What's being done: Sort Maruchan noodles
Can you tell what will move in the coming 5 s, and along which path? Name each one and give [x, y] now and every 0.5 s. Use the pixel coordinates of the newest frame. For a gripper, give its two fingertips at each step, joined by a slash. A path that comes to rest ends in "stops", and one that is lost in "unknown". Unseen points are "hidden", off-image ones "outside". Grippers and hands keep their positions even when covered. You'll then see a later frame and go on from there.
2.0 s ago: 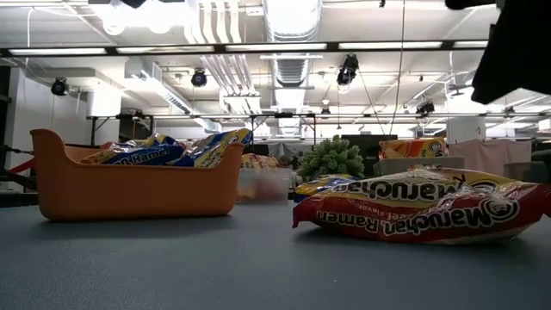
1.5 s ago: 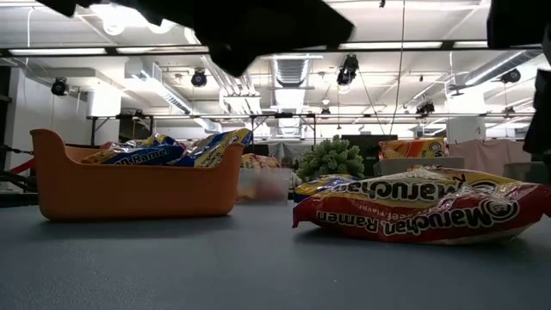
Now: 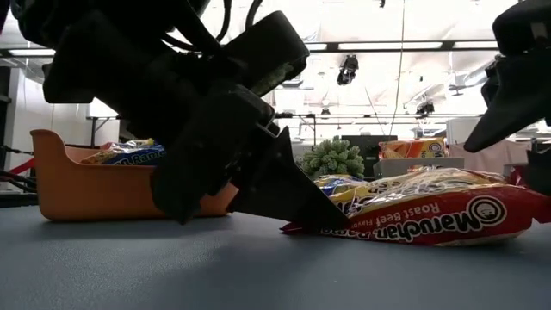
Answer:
red roast beef ramen packet: [422, 209] [422, 209] [420, 204] [414, 195] [409, 194] [404, 185] [394, 161] [377, 119] [351, 74] [301, 37] [280, 52]
robot's left gripper: [337, 224]/[337, 224] [337, 225]/[337, 225] [338, 223]/[338, 223] [338, 223]/[338, 223] [340, 222]/[340, 222] [341, 205]/[341, 205] [314, 139]/[314, 139] [270, 72]/[270, 72] outside outside outside
robot's right gripper: [477, 147]/[504, 199] [477, 168]/[501, 219] [444, 137]/[460, 191] [405, 154]/[420, 198] [398, 161]/[405, 185] [401, 170]/[402, 175] [392, 117]/[392, 117] [384, 87]/[384, 87] [369, 27]/[369, 27] outside [295, 24]/[295, 24]

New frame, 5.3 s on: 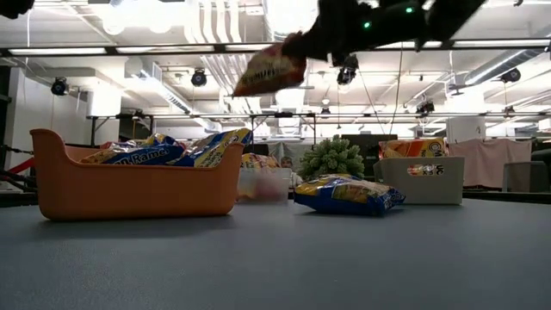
red roast beef ramen packet: [272, 70] [273, 102] [274, 151] [270, 161] [269, 163] [268, 163] [272, 151] [273, 162] [268, 168] stops
robot's right gripper: [283, 50]/[283, 50] [273, 82]/[273, 82] [270, 124]/[270, 124] [259, 137]/[259, 137] [261, 141]/[259, 139] [253, 134]/[250, 132] [260, 123]/[260, 123] [264, 139]/[264, 139] [257, 150]/[256, 149] [247, 118]/[243, 113] [292, 78]/[292, 80]

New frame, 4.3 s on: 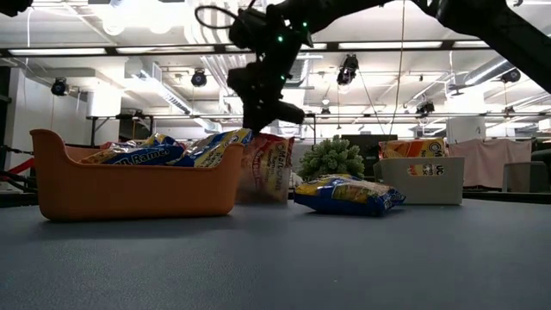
blue soy sauce ramen packet: [348, 195] [348, 195] [348, 195] [349, 196] [353, 197] [361, 198] stops
robot's left gripper: outside outside outside [199, 7]/[199, 7] outside outside [302, 34]/[302, 34] [333, 75]/[333, 75] [358, 124]/[358, 124] [351, 163]/[351, 163] [342, 179]/[342, 179]
robot's right gripper: [252, 138]/[248, 135] [270, 89]/[270, 88] [294, 66]/[294, 68] [324, 99]/[323, 101] [340, 169]/[340, 170] [355, 160]/[355, 162] [418, 124]/[419, 127] [432, 123]/[436, 137] [413, 146]/[421, 166] [406, 157]/[418, 184] [401, 150]/[413, 179]

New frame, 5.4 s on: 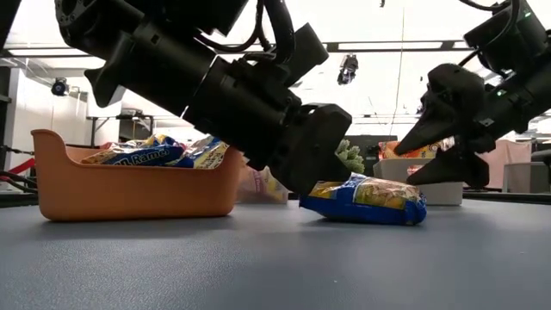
blue soy sauce ramen packet: [363, 199] [361, 199] [358, 198] [355, 194] [353, 175] [356, 151] [359, 146] [355, 150] [349, 152] [347, 155] [344, 157]
orange plastic bin: [136, 181] [130, 177] [113, 171] [114, 176] [125, 181] stops
robot's left gripper: [341, 181]/[341, 181] [329, 197]/[329, 197] [325, 206]/[325, 206] [327, 198]/[327, 198] [333, 157]/[333, 157] [315, 99]/[315, 99] [284, 17]/[284, 17] [304, 57]/[314, 52] [316, 96]/[342, 94] [326, 105]/[330, 105] [325, 108]/[325, 108]
robot's right gripper: [397, 153]/[409, 180] [376, 174]/[385, 198] [354, 186]/[360, 206] [354, 180]/[357, 190] [349, 158]/[349, 158] [343, 101]/[343, 101] [342, 97]/[342, 97] [334, 94]/[334, 94] [336, 96]/[336, 96] [336, 86]/[335, 88] [394, 81]/[380, 106]

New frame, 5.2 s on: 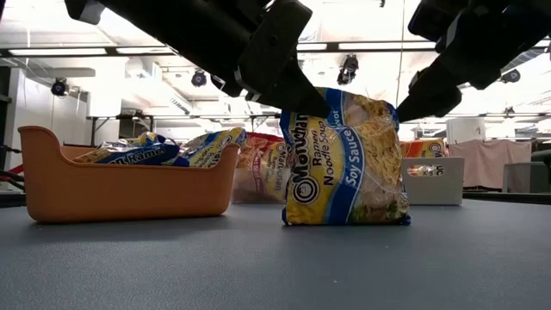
blue soy sauce ramen packet: [343, 158] [343, 157] [332, 144] [286, 84] [188, 50] [145, 67] [121, 95] [101, 118] stops
robot's left gripper: [324, 108]/[324, 108] [323, 109]/[323, 109] [325, 85]/[329, 85] [223, 4]/[226, 2] outside outside outside outside outside outside outside
robot's right gripper: [412, 90]/[394, 116] [367, 126]/[353, 142] [362, 142]/[356, 147] [324, 90]/[323, 101] [208, 34]/[216, 48] [129, 61]/[144, 74] [103, 83]/[130, 105] [125, 79]/[163, 98] [270, 63]/[284, 68] [337, 28]/[340, 45] outside/[347, 7]

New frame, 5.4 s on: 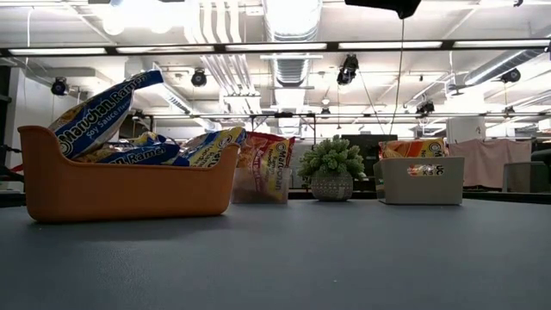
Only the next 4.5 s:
orange chicken ramen packet: hidden hidden hidden hidden hidden [164, 176] [285, 171] [355, 192] [362, 200] [362, 200]
robot's left gripper: outside outside outside outside outside [272, 132]/[272, 132] [349, 124]/[349, 124] [366, 125]/[372, 126] [341, 147]/[342, 150] [320, 151]/[319, 150]
robot's right gripper: outside/[344, 1] outside outside outside outside outside/[347, 5] outside/[395, 15] [405, 6]/[400, 29] [405, 60]/[406, 80] [426, 140]/[436, 154]

